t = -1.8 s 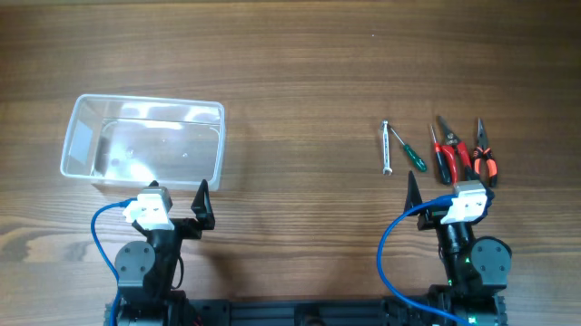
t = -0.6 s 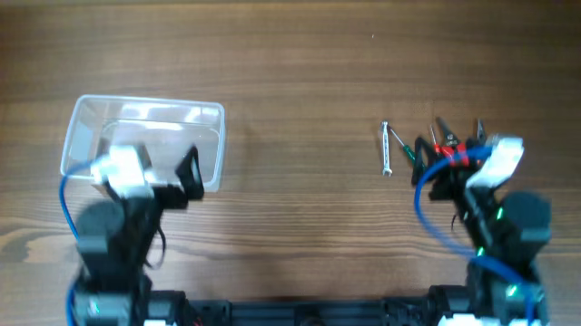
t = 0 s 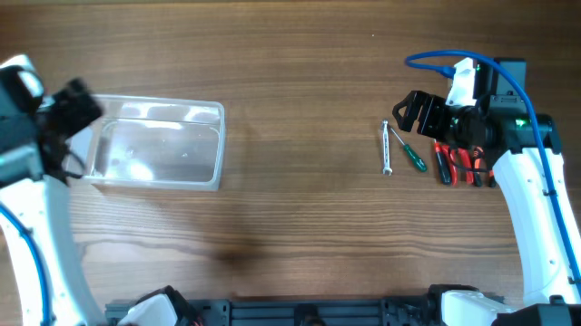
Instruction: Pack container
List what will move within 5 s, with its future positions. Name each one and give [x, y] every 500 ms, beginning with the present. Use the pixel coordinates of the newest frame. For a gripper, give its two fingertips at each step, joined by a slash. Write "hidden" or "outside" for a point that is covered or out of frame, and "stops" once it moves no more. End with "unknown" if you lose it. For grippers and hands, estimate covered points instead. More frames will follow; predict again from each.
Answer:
clear plastic container: [144, 142] [151, 139] [195, 141] [264, 144] [273, 142] stops
orange and black needle-nose pliers: [484, 154] [484, 154] [484, 154] [484, 154] [484, 154] [484, 154] [484, 154] [483, 154] [516, 49] [329, 104] [254, 133]
robot's left gripper: [40, 117]/[88, 92] [57, 136]/[87, 135] [95, 131]/[95, 131] [205, 133]/[206, 133] [181, 148]/[226, 144] [38, 129]/[88, 98] [28, 136]/[76, 102] stops
robot's right gripper: [396, 110]/[435, 124] [397, 125]/[437, 139] [398, 130]/[438, 145] [445, 112]/[483, 136] [447, 109]/[485, 133] [483, 133]/[514, 153] [477, 155]/[490, 162] [471, 162]/[478, 168] [487, 71]/[489, 72] [274, 128]/[274, 125] [263, 136]/[263, 131]

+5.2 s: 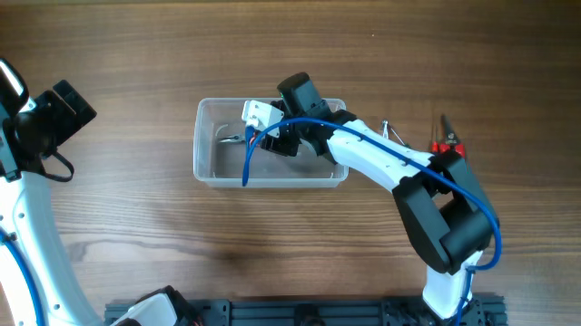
red-handled cutters: [451, 150] [451, 150] [451, 150] [451, 150] [451, 150] [451, 151] [454, 153] [456, 154] [410, 149] [352, 143] [306, 138]
robot's right gripper: [258, 141]/[264, 118] [447, 102]/[489, 110] [447, 151]/[459, 154] [442, 157]/[454, 161] [436, 166]/[447, 170] [435, 163]/[453, 168] [448, 163]/[462, 168] [451, 169]/[454, 170] [440, 85]/[443, 85] [297, 142]/[298, 139] [312, 102]/[333, 82]

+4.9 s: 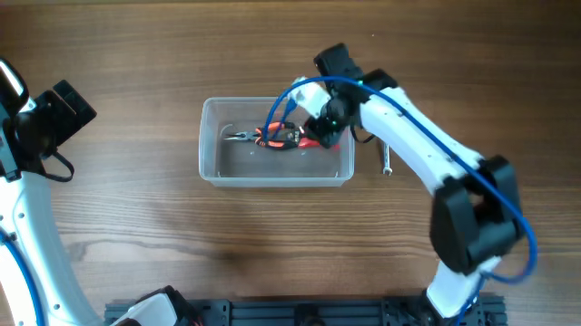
red and black screwdriver: hidden [436, 158] [436, 158] [425, 140] [374, 76] [336, 103] [297, 130] [266, 151] stops
green screwdriver: hidden [409, 149] [409, 149] [408, 149] [408, 149] [408, 149] [408, 149] [409, 150] [416, 150] [357, 156] [306, 160]
robot's right gripper: [309, 136]/[320, 120] [415, 127]/[448, 129] [427, 161]/[449, 166] [434, 166]/[436, 167] [324, 125]/[328, 121] [275, 160]/[276, 156] [298, 96]/[332, 69] [409, 149]/[434, 152] [414, 153]/[417, 153] [281, 110]/[284, 106] [305, 170]/[307, 160]

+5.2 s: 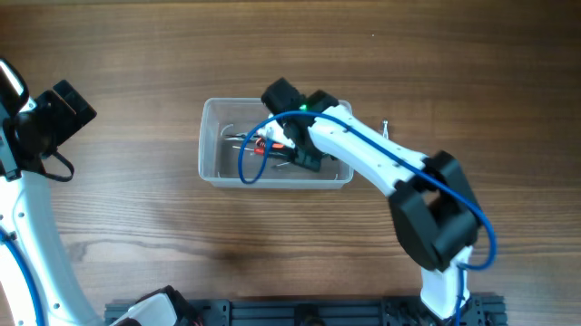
red and black screwdriver: [266, 152] [266, 152] [266, 152] [266, 152] [266, 152] hidden hidden [263, 164] stops
small silver wrench: [386, 148] [386, 148] [386, 148] [378, 129] [370, 110] hidden hidden [263, 187] stops
robot's right gripper: [308, 161]/[317, 136] [401, 109]/[427, 113] [376, 132]/[393, 132] [382, 129]/[387, 129] [305, 97]/[311, 91] [271, 177]/[271, 171] [258, 182]/[257, 143] [424, 62]/[487, 61] [429, 57]/[483, 74] [439, 65]/[499, 75] [437, 173]/[481, 187]

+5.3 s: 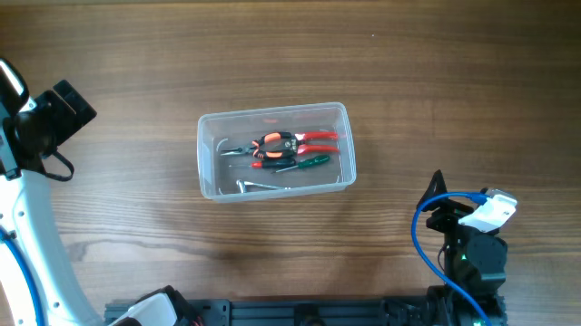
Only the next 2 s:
robot's left gripper: [28, 137]/[77, 103] [36, 132]/[86, 100] [109, 182]/[161, 167] [140, 190]/[185, 181] [140, 190]/[185, 180]

